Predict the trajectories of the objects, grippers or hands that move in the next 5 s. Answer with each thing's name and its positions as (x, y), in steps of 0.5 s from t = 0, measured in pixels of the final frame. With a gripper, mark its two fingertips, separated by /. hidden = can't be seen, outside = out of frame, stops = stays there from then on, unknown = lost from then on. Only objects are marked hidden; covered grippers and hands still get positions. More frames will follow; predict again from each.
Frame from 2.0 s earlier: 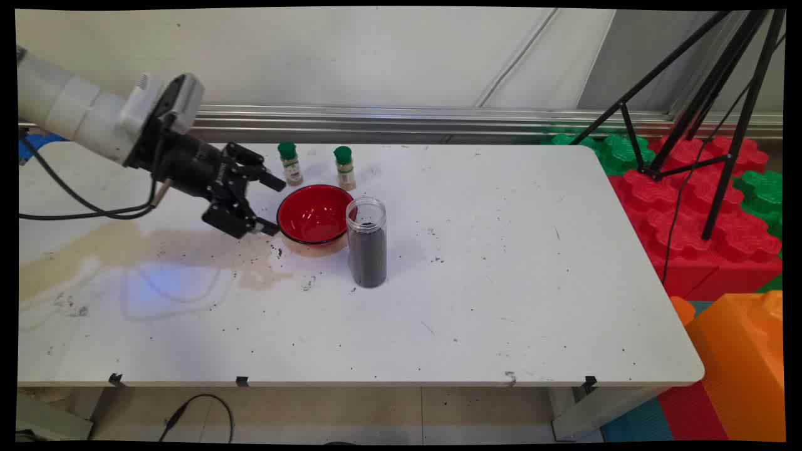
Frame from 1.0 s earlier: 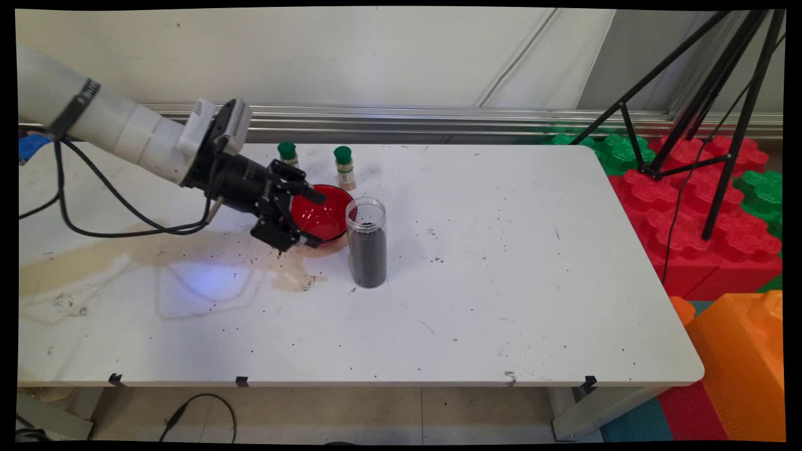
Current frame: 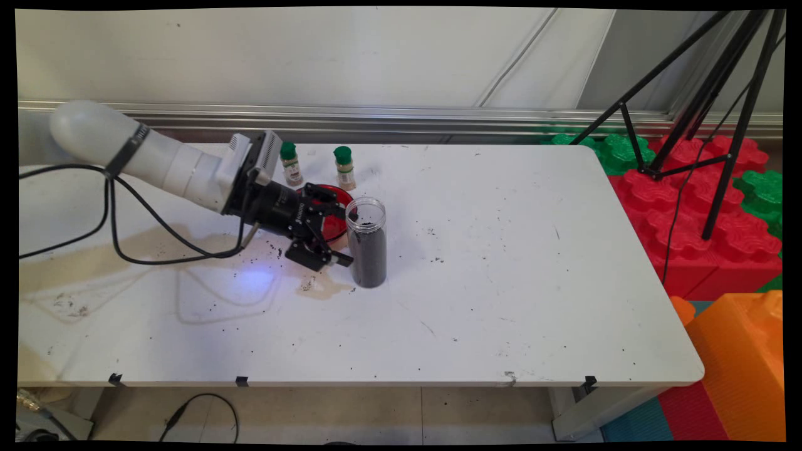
clear jar of dark granules: (367, 243) (367, 243) (368, 243) (370, 241) (371, 239) (373, 221) (372, 189) (368, 160) (362, 130) (352, 112) (339, 102)
black two-finger gripper: (352, 262)/(356, 217) (366, 260)/(368, 218) (379, 258)/(379, 220) (382, 254)/(380, 221) (383, 251)/(380, 218) (386, 232)/(381, 200) (387, 198)/(381, 169) (383, 169)/(377, 143) (378, 137)/(371, 114) (368, 119)/(361, 97) (354, 112)/(349, 88)

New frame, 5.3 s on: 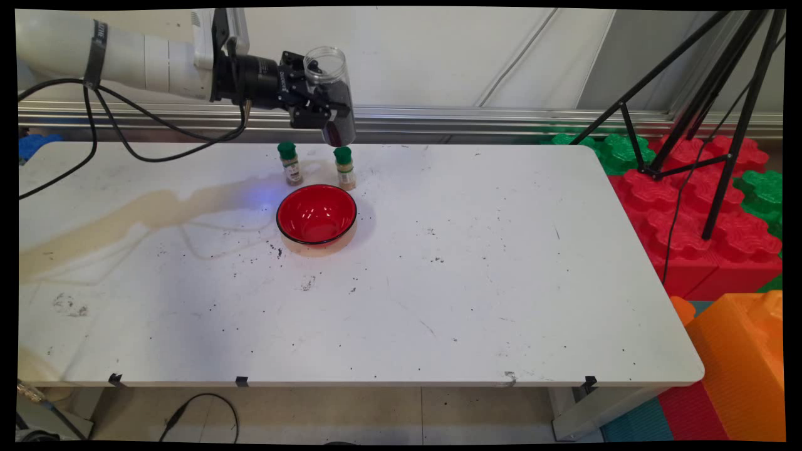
clear jar of dark granules: (332, 96) (326, 103) (320, 109) (317, 115) (315, 121) stops
black two-finger gripper: (347, 108)/(342, 83) (338, 117)/(335, 89) (332, 126)/(329, 95) (331, 132)/(329, 99) (331, 137)/(330, 105) (330, 137)/(330, 109) (329, 138)/(329, 112) (328, 137)/(329, 115) (327, 137)/(328, 117) (326, 133)/(328, 118) (326, 129)/(327, 119)

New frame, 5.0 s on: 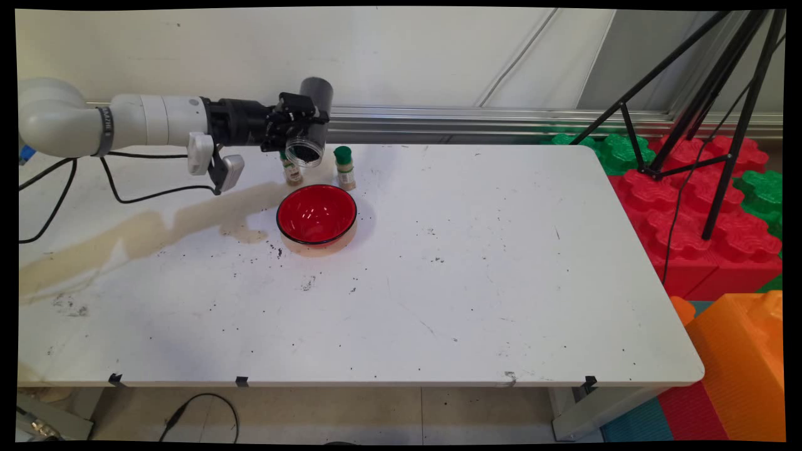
clear jar of dark granules: (309, 123) (309, 120) (310, 116) (311, 114) (310, 117) (309, 125) (309, 128) (304, 122) (305, 123) (315, 129) (326, 137)
black two-finger gripper: (326, 129)/(327, 119) (326, 126)/(328, 119) (327, 121)/(328, 119) (327, 121)/(328, 121) (327, 124)/(328, 122) (327, 132)/(328, 124) (326, 136)/(327, 123) (322, 134)/(324, 115) (324, 138)/(325, 111) (334, 148)/(336, 115) (345, 159)/(349, 121)

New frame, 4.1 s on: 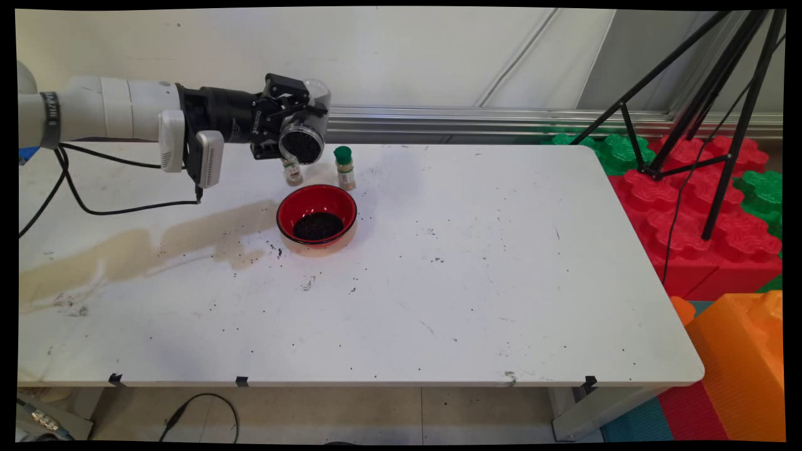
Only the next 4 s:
clear jar of dark granules: (306, 123) (317, 130) (327, 138) (339, 148) (351, 163) (359, 198) (363, 225) (365, 243) (367, 260)
black two-finger gripper: (325, 139)/(326, 110) (335, 150)/(338, 116) (346, 161)/(350, 122) (357, 173)/(361, 131) (367, 189)/(370, 149) (374, 221)/(372, 181) (377, 244)/(375, 208) (378, 260)/(376, 225) (379, 276)/(377, 241)

